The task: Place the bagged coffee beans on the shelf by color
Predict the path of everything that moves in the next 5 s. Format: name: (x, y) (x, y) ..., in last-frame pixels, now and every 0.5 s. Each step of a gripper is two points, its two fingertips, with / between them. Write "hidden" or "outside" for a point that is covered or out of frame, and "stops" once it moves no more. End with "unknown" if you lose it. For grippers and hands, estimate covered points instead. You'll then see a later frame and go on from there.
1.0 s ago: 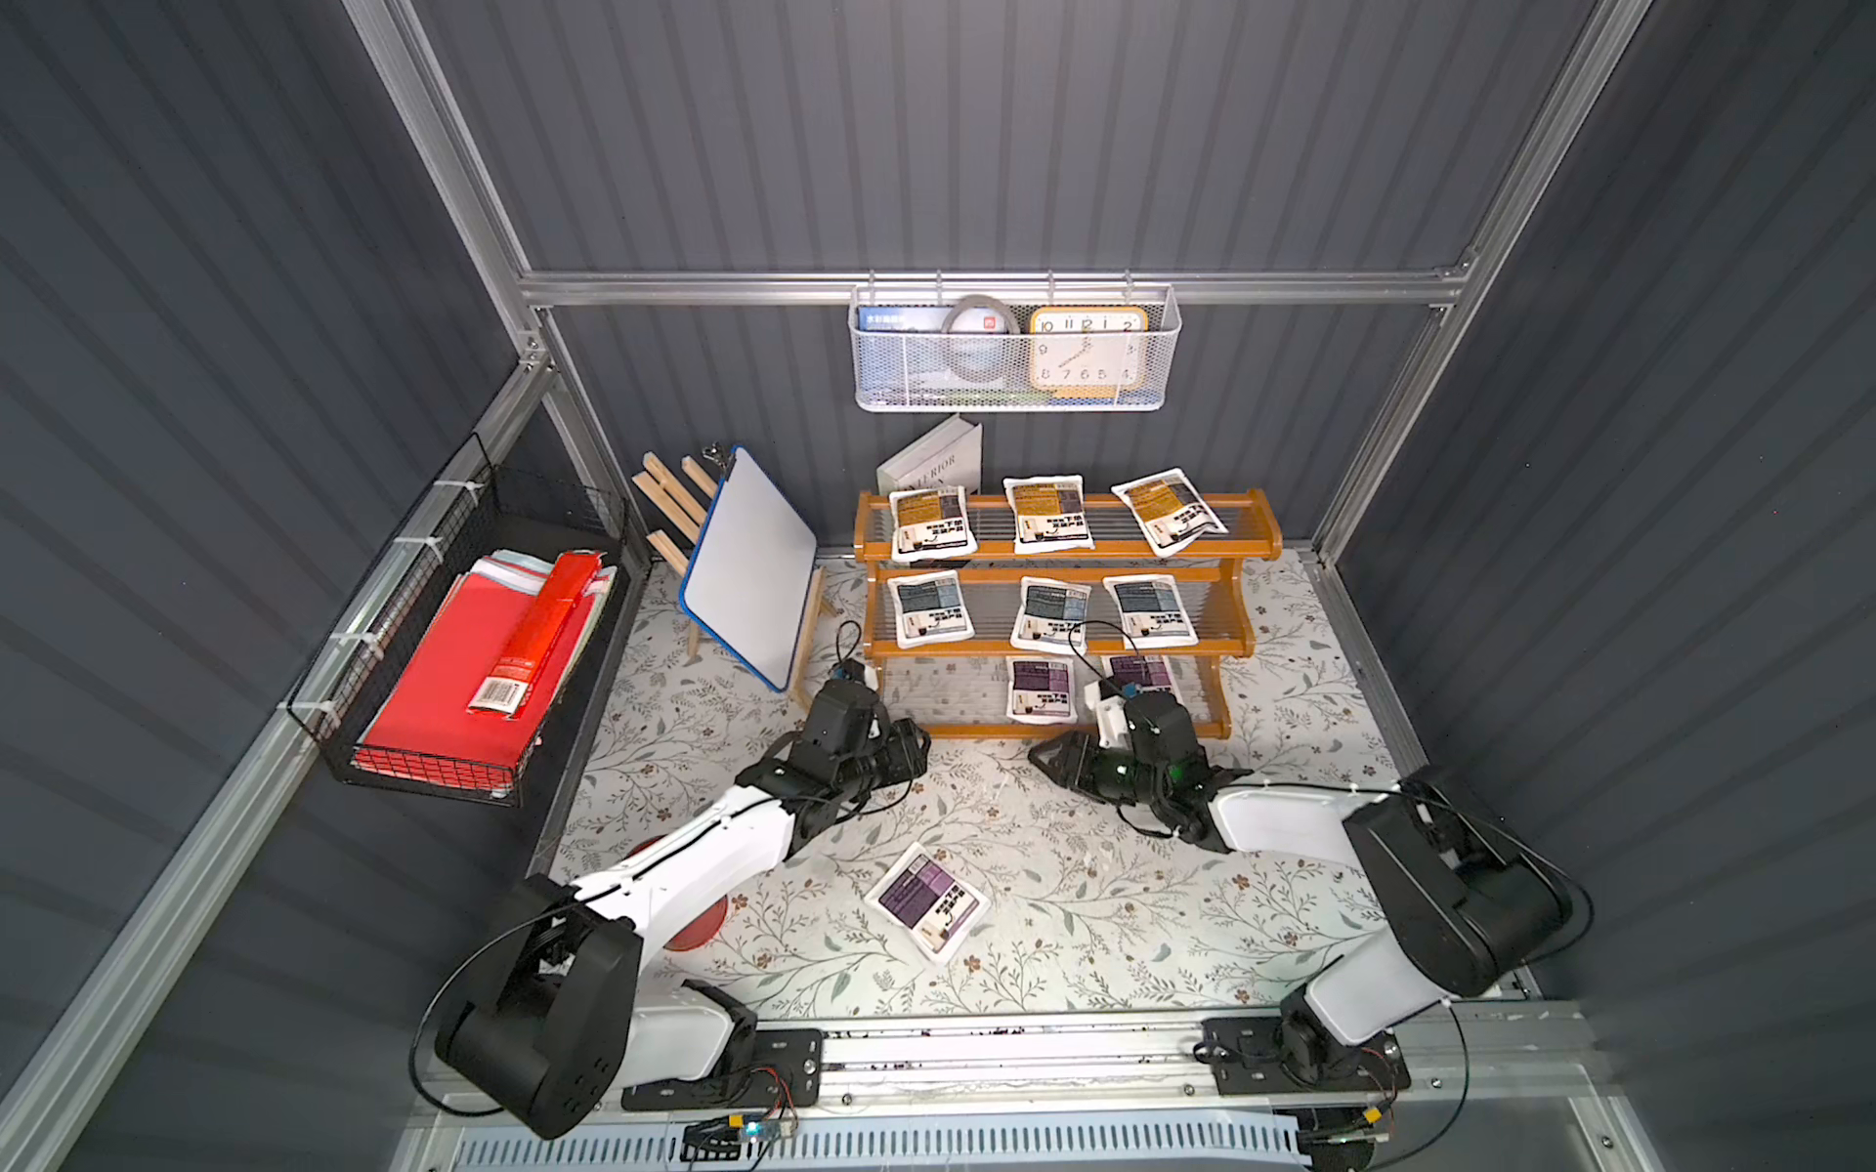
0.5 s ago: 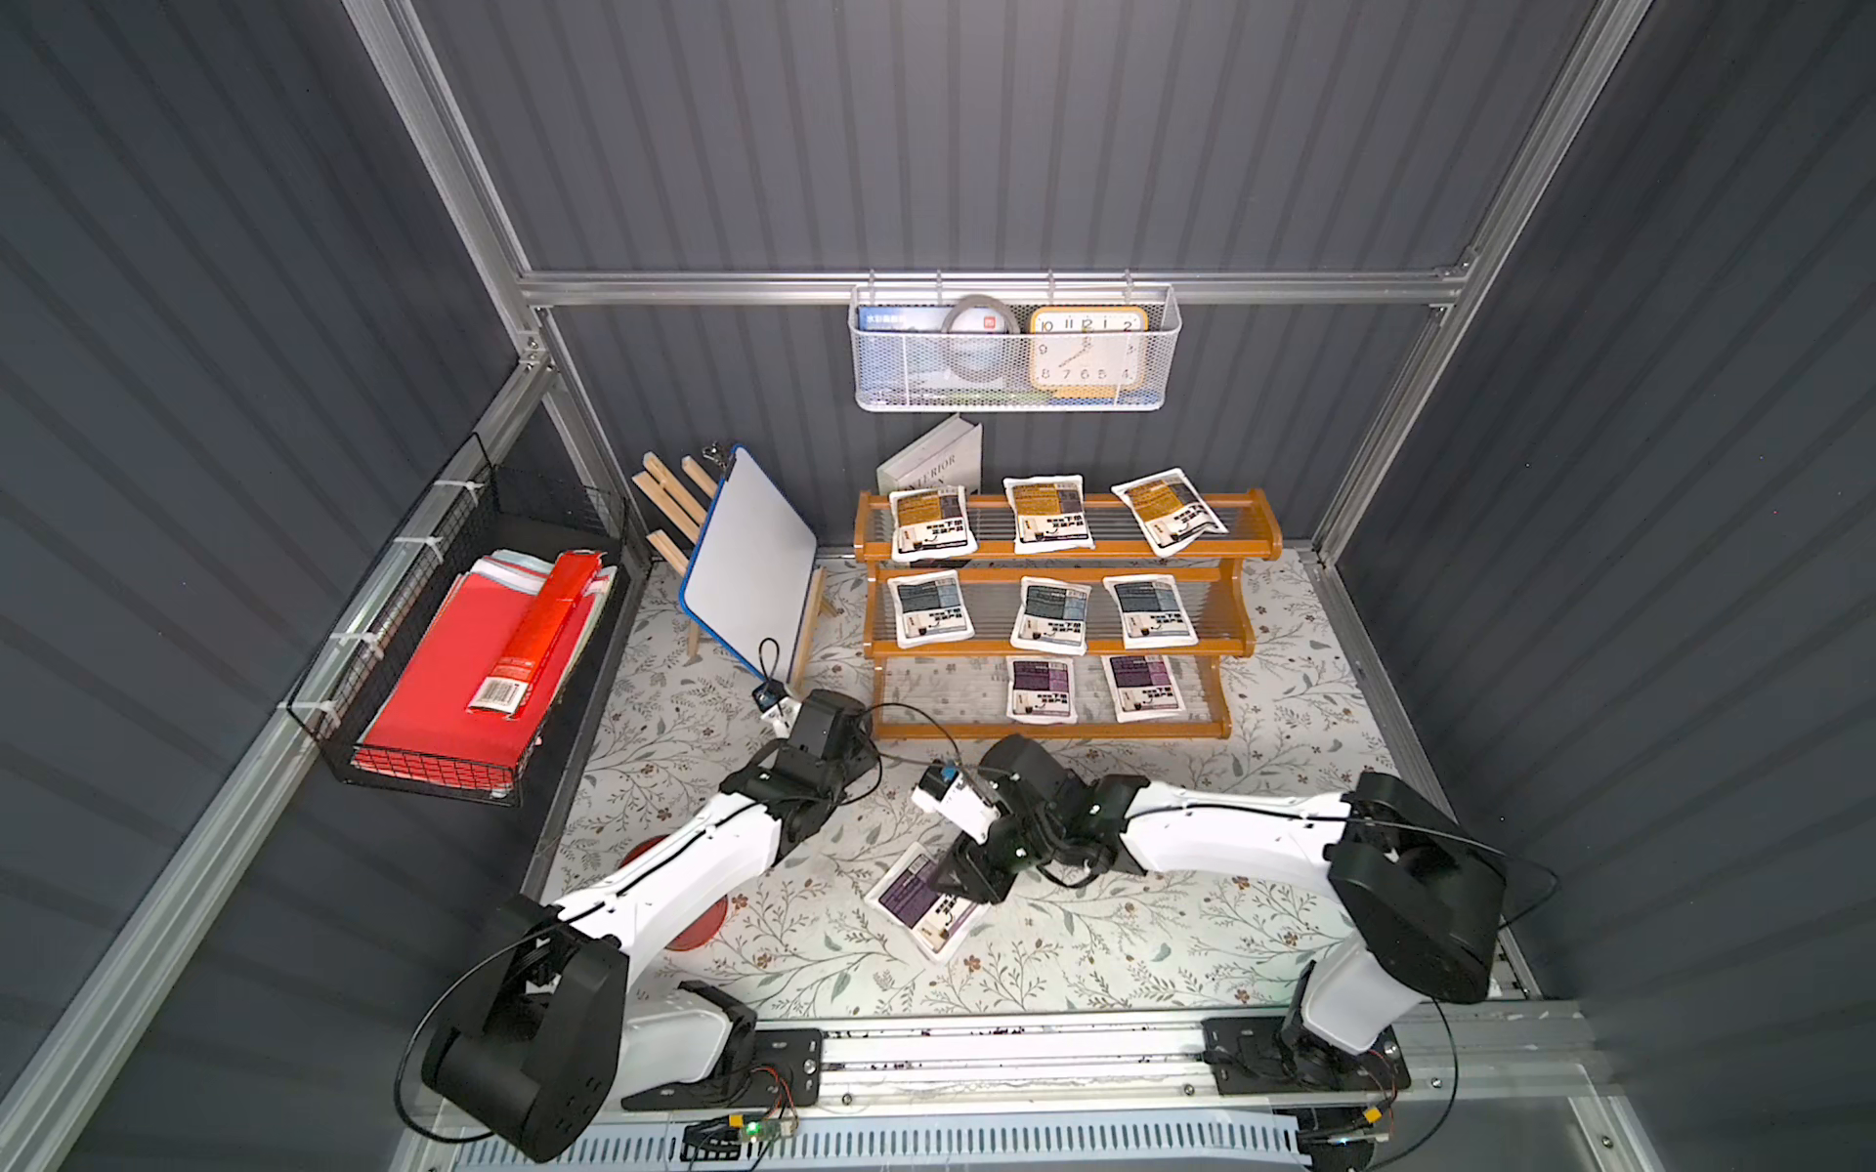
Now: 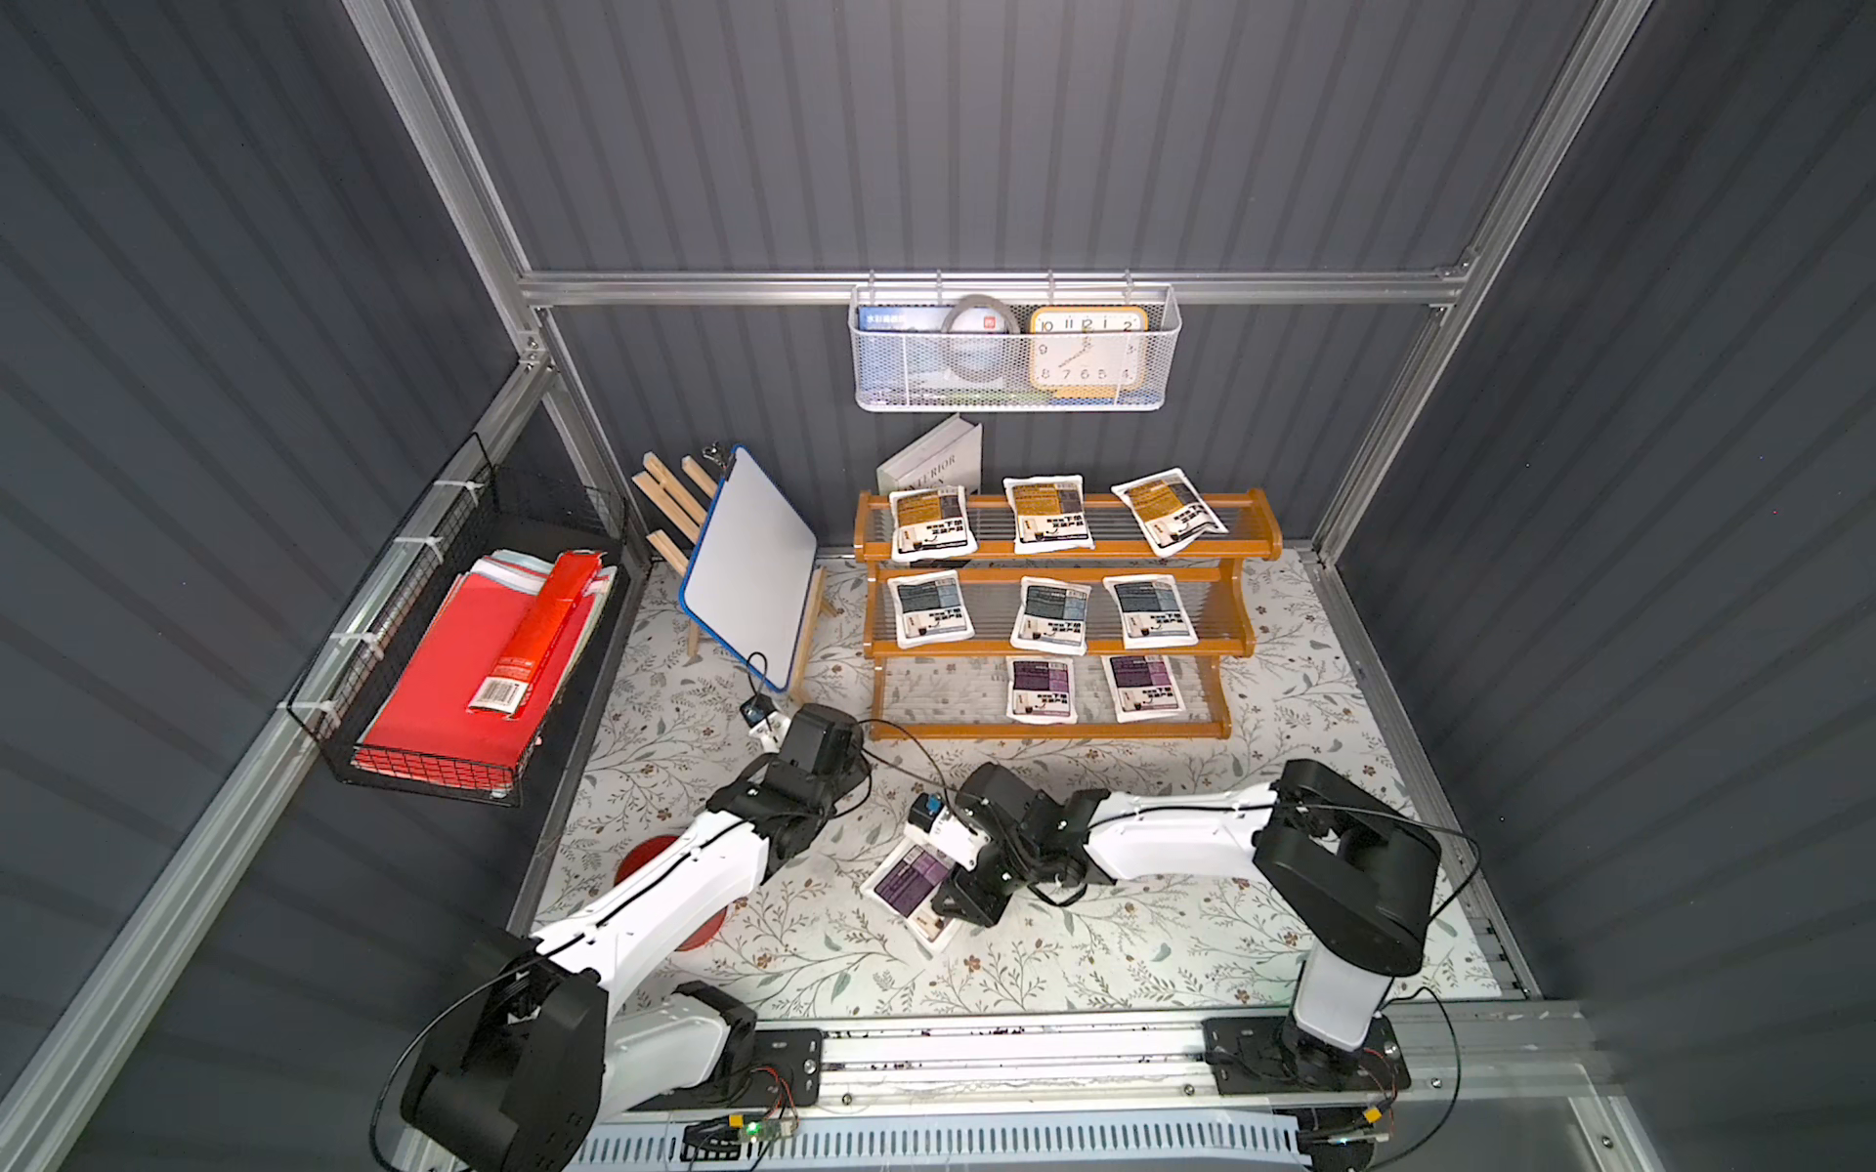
purple coffee bag: (920, 888) (947, 829) (949, 834) (952, 835) (955, 838) (954, 807) (955, 779) (958, 762) (957, 754) (956, 733) (958, 676)
robot's left gripper: (807, 778)/(849, 747) (870, 794)/(912, 776) (912, 808)/(945, 799) (891, 834)/(930, 822) (911, 852)/(933, 844) (919, 839)/(921, 839) (915, 784)/(917, 783) (924, 776)/(926, 775) (924, 784)/(925, 783) (842, 736)/(869, 720) (808, 738)/(835, 718)
robot's right gripper: (939, 910)/(950, 892) (966, 845)/(980, 833) (967, 843)/(981, 832) (969, 840)/(982, 830) (970, 840)/(984, 830) (985, 839)/(1009, 824) (1012, 804)/(1041, 796) (993, 803)/(1015, 797) (989, 779)/(996, 778) (990, 749)/(991, 749) (981, 681)/(982, 682)

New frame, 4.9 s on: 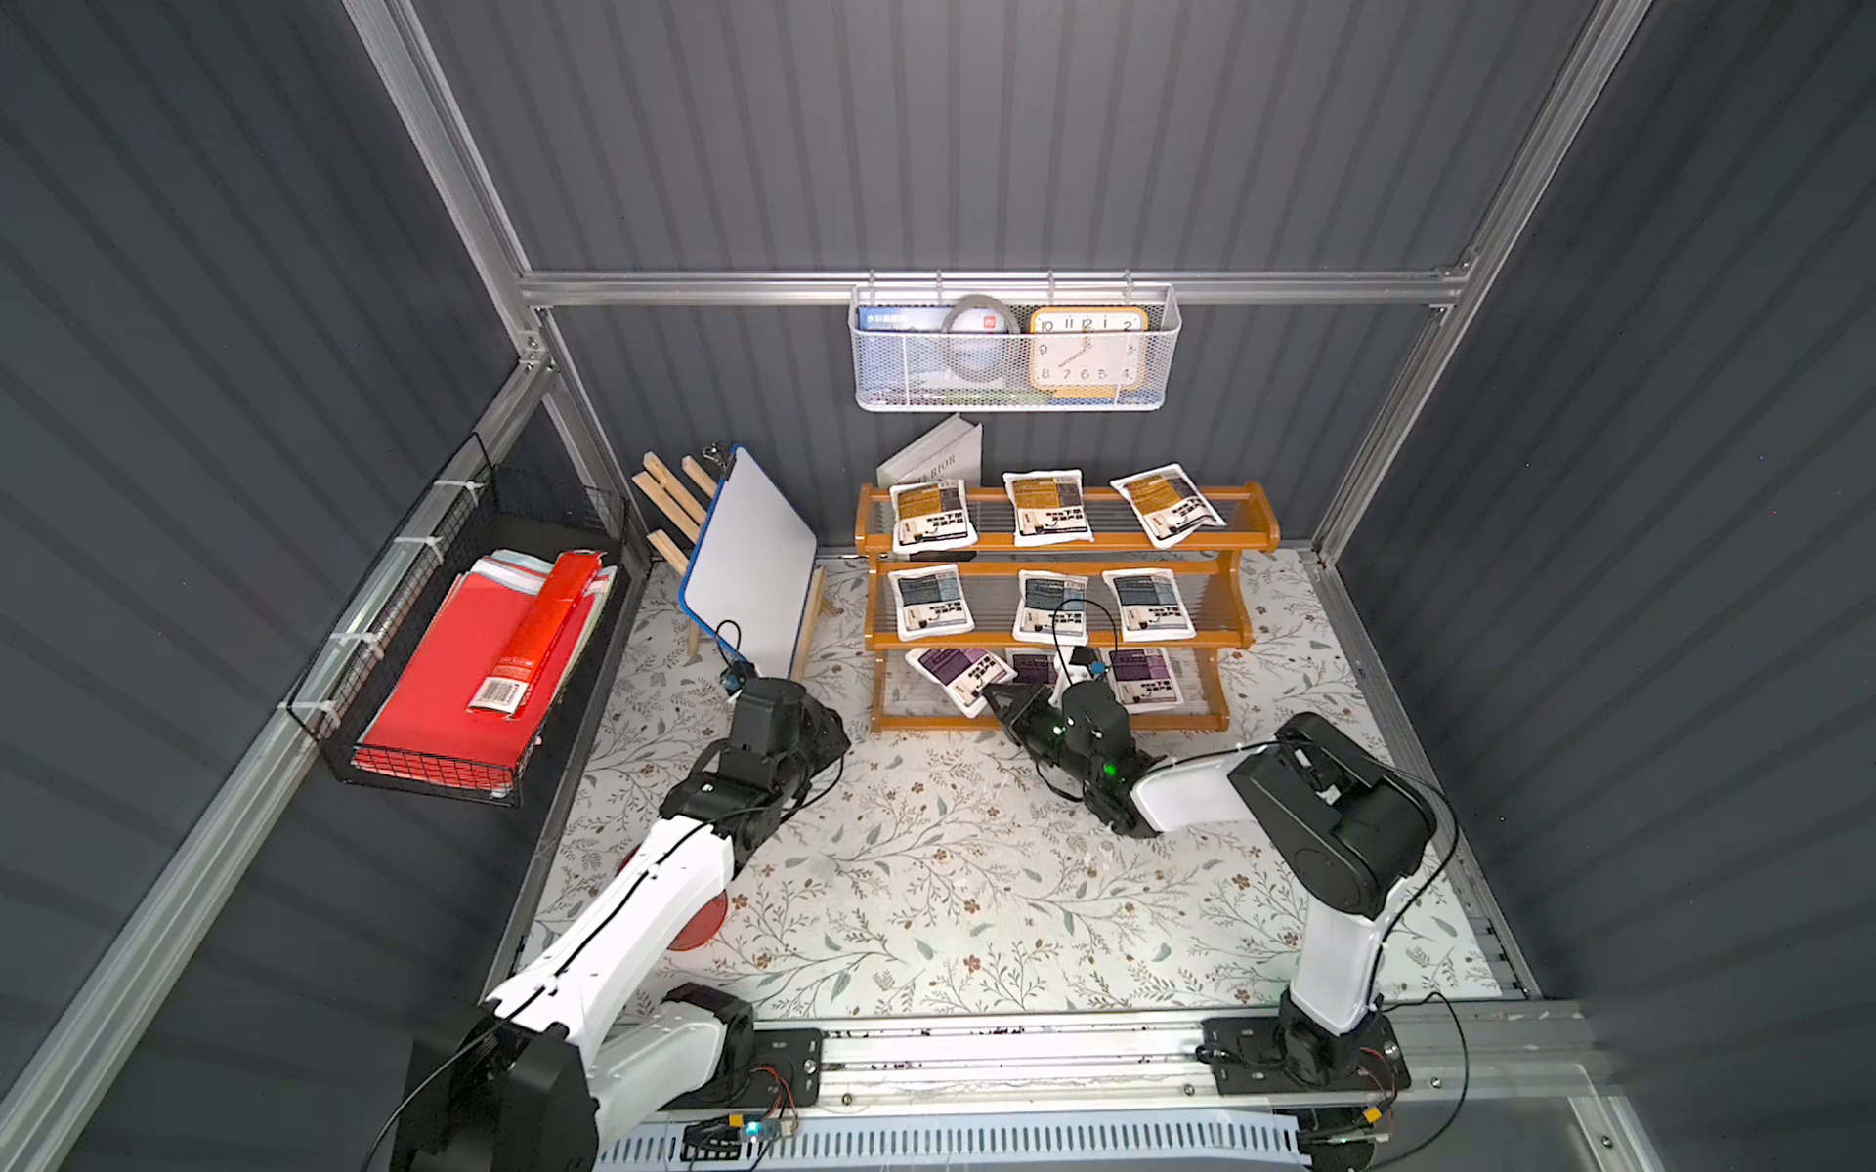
robot's left gripper: (812, 737)/(839, 717) (808, 744)/(834, 723) (800, 752)/(827, 730) (803, 754)/(831, 732) (807, 756)/(838, 732) (776, 767)/(812, 741) (730, 740)/(788, 698) (699, 716)/(763, 679) (704, 717)/(771, 690) (719, 690)/(788, 679) (695, 695)/(764, 679)
robot's right gripper: (985, 689)/(986, 690) (974, 685)/(975, 686) (956, 694)/(960, 714) (936, 676)/(939, 704) (953, 699)/(964, 736) (1128, 723)/(1158, 759) (1299, 718)/(1337, 759) (1256, 703)/(1302, 722) (1231, 693)/(1303, 709) stops

